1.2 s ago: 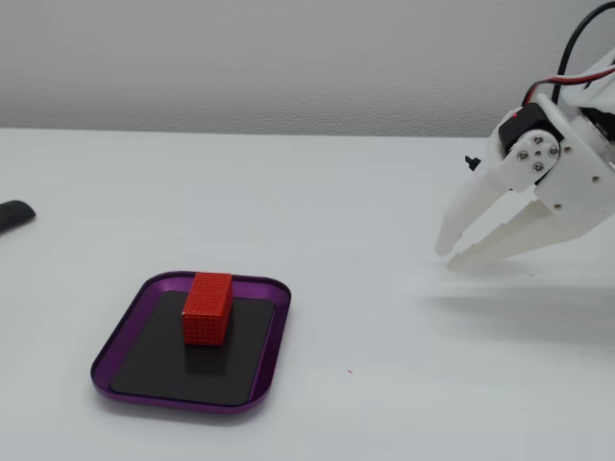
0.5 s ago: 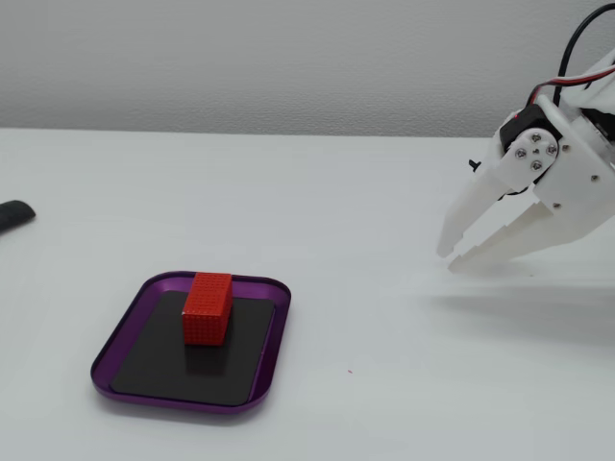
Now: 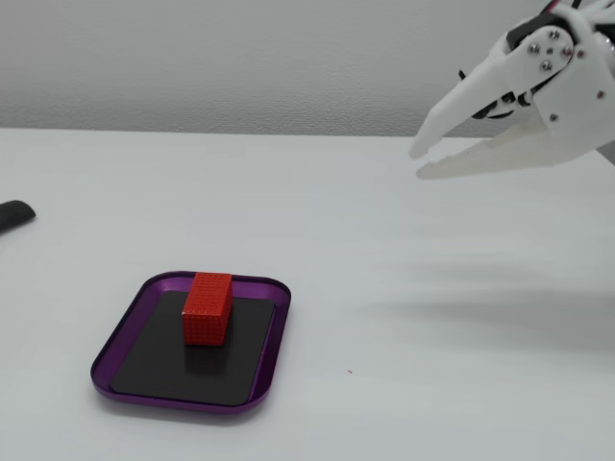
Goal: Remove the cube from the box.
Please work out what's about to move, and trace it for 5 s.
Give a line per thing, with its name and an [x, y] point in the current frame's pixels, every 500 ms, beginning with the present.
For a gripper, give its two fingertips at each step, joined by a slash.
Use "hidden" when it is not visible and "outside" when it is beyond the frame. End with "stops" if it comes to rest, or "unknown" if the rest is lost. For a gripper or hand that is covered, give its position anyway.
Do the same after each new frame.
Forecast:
red block: [208, 308] [208, 308] [208, 308] [208, 308] [211, 296] [217, 277] [223, 257] [274, 155] [369, 195] [423, 306] [419, 335]
white robot gripper: [413, 157]/[419, 175] [292, 171]/[352, 201] [208, 235]/[289, 257] [175, 280]/[258, 299] [169, 279]/[247, 298] [180, 271]/[247, 286] [192, 263]/[248, 275] [246, 165]/[294, 181] [340, 204]/[391, 218] [393, 316]/[449, 318] [389, 339]/[451, 346]

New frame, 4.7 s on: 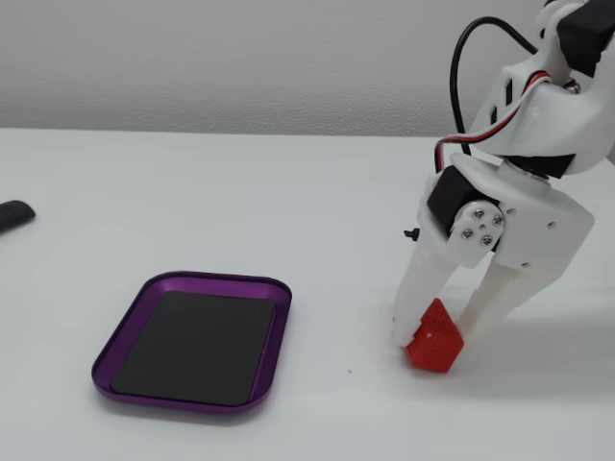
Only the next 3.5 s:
red block: [430, 335] [414, 335] [408, 335] stops
white robot gripper: [402, 345]/[457, 342] [378, 312]/[445, 325] [368, 206]/[439, 236] [428, 193]/[480, 235] [458, 259]/[485, 282] [477, 299]/[488, 310] stops

